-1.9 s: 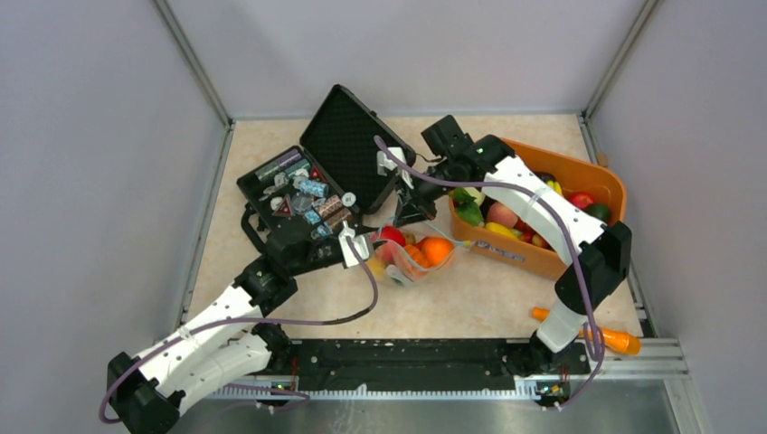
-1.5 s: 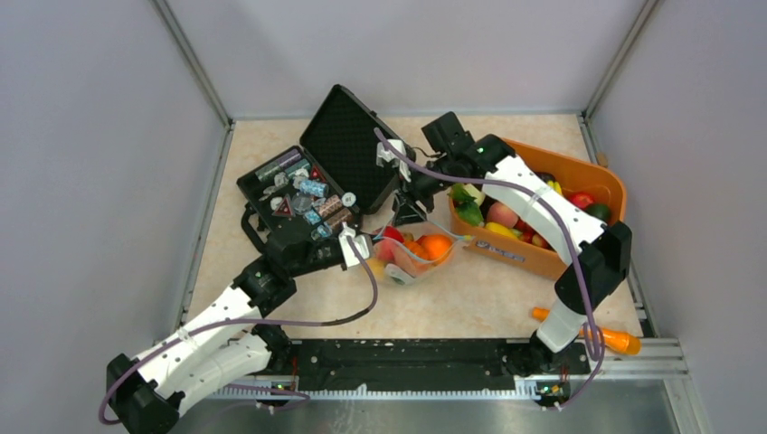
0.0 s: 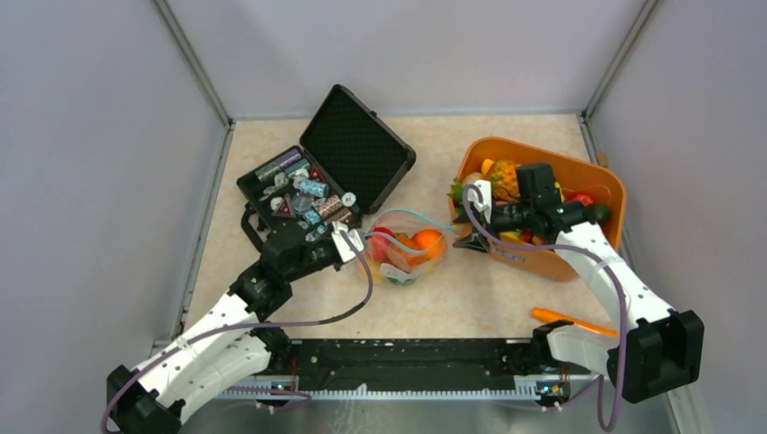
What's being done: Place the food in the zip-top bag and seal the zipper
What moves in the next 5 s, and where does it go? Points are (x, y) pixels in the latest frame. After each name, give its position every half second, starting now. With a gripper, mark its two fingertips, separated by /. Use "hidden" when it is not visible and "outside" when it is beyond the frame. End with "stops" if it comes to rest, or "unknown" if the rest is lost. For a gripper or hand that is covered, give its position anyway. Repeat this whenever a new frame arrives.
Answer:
robot's left gripper: (370, 235)/(370, 235) (370, 235)/(370, 235) (370, 234)/(370, 236) (372, 193)/(389, 234) (439, 224)/(438, 251) (454, 223)/(454, 237) (457, 219)/(457, 235) (455, 226)/(455, 226) (449, 227)/(449, 227) stops

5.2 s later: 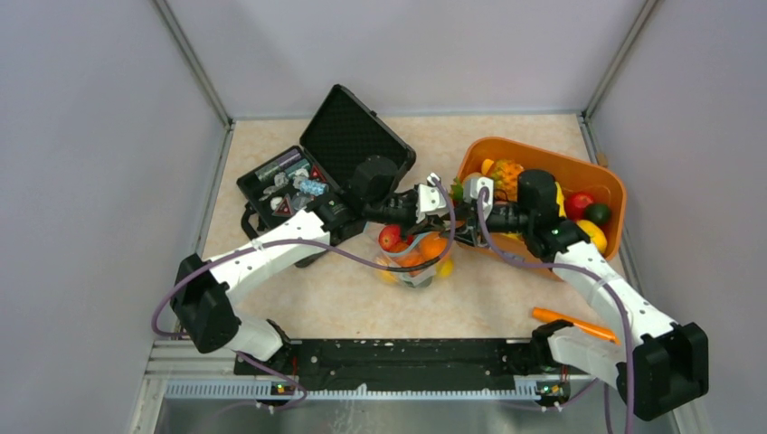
robot's left gripper: (445, 228)/(445, 228) (444, 227)/(444, 227) (433, 224)/(433, 224) (425, 222)/(425, 222) (431, 230)/(431, 230) (433, 231)/(433, 231) (422, 228)/(422, 228) stops
robot's right gripper: (439, 233)/(440, 219) (439, 227)/(439, 227) (439, 226)/(439, 226) (438, 235)/(440, 214) (431, 241)/(433, 217) (428, 233)/(428, 233) (429, 233)/(429, 233) (428, 244)/(430, 220) (427, 233)/(428, 217) (427, 229)/(427, 221) (425, 227)/(425, 226)

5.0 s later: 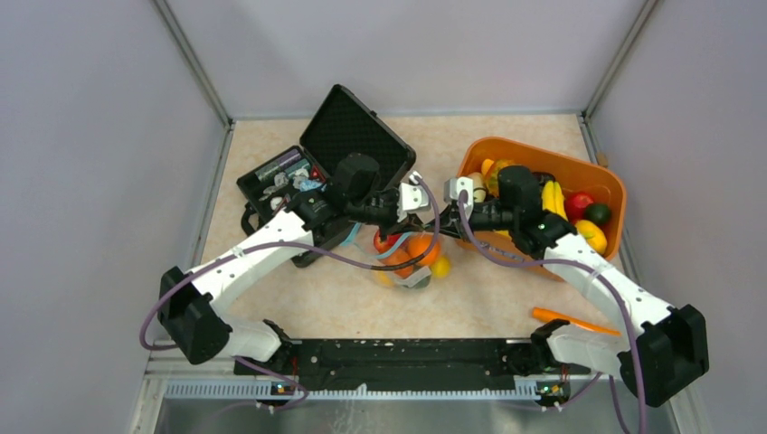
robot's left gripper: (423, 229)/(423, 229) (420, 226)/(420, 226) (414, 227)/(414, 227) (406, 227)/(406, 227) (398, 229)/(398, 229) (403, 232)/(403, 232) (413, 234)/(413, 234) (412, 232)/(412, 232) (406, 229)/(406, 229) (395, 227)/(395, 227) (388, 228)/(388, 228)
robot's right gripper: (425, 227)/(425, 227) (425, 226)/(425, 226) (425, 226)/(425, 226) (425, 226)/(425, 226) (426, 226)/(426, 225) (421, 242)/(422, 218) (415, 240)/(415, 227) (412, 231)/(412, 231) stops

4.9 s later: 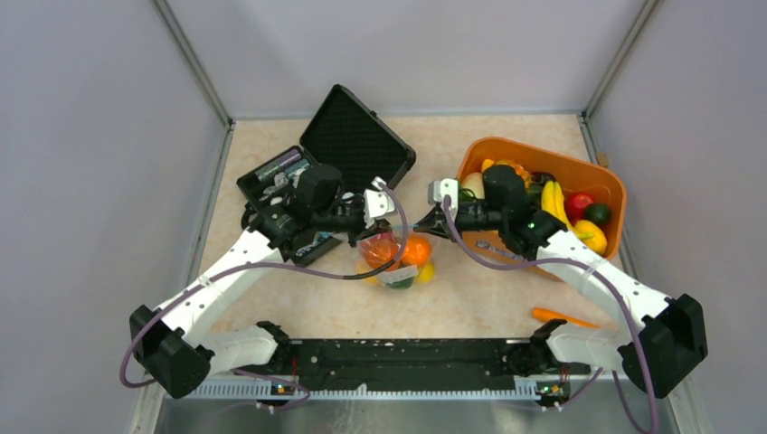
robot's left gripper: (390, 228)/(390, 228) (385, 228)/(385, 228) (383, 229)/(383, 229) (394, 234)/(394, 234) (397, 237)/(397, 237) (395, 233)/(395, 233) (394, 233)/(394, 233) (395, 230)/(395, 230) (395, 229)/(395, 229) (382, 233)/(382, 233) (372, 233)/(372, 233)
robot's right gripper: (414, 227)/(414, 226) (418, 225)/(418, 225) (421, 234)/(423, 219) (411, 238)/(412, 220) (406, 237)/(407, 217) (415, 225)/(417, 198) (404, 239)/(402, 220) (400, 237)/(399, 222) (399, 229)/(399, 228) (401, 229)/(401, 228) (406, 229)/(406, 229)

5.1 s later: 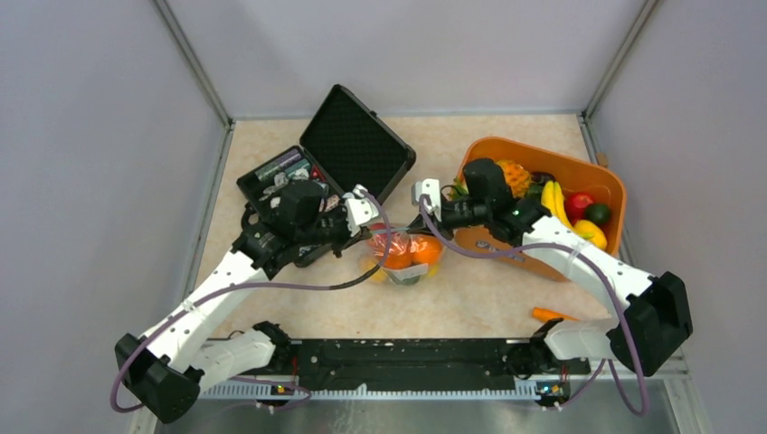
clear zip-top bag of toy fruit: (404, 255) (406, 255) (407, 257) (407, 255) (410, 254) (412, 251) (412, 250) (412, 250) (412, 249) (413, 256) (413, 273)
robot's left gripper: (370, 234)/(370, 234) (371, 235)/(371, 235) (381, 231)/(381, 231) (382, 231)/(382, 231) (374, 231)/(374, 231) (364, 227)/(364, 227) (357, 227)/(357, 227) (339, 211)/(354, 237) (346, 197)/(364, 224) (354, 189)/(375, 212) (329, 175)/(360, 193)
robot's right gripper: (407, 229)/(407, 229) (406, 237)/(405, 221) (390, 241)/(389, 227) (388, 233)/(388, 233) (391, 231)/(391, 230) (394, 227)/(394, 226) (394, 226)/(394, 226) (397, 225)/(397, 225) (397, 226)/(397, 226) (398, 235)/(398, 234) (405, 256)/(404, 256)

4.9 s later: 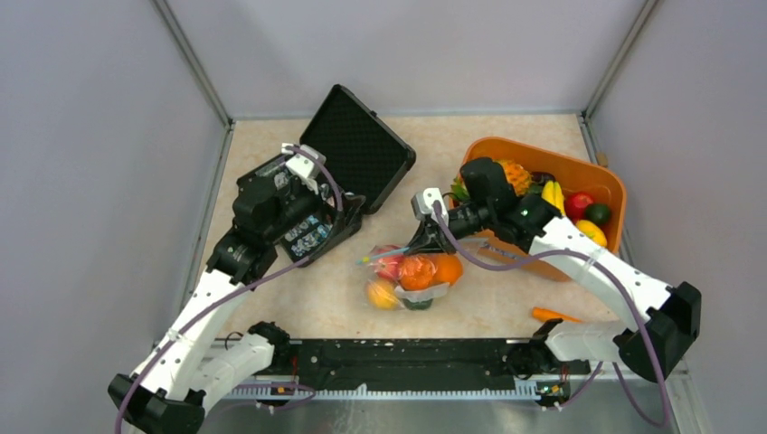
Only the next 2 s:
robot's left gripper: (333, 176)/(363, 195) (325, 180)/(357, 197) (320, 180)/(353, 196) (307, 182)/(342, 181) (277, 186)/(311, 171)
robot's right gripper: (404, 253)/(403, 252) (390, 248)/(390, 242) (398, 221)/(414, 184) (486, 159)/(522, 159) (494, 163)/(528, 168)

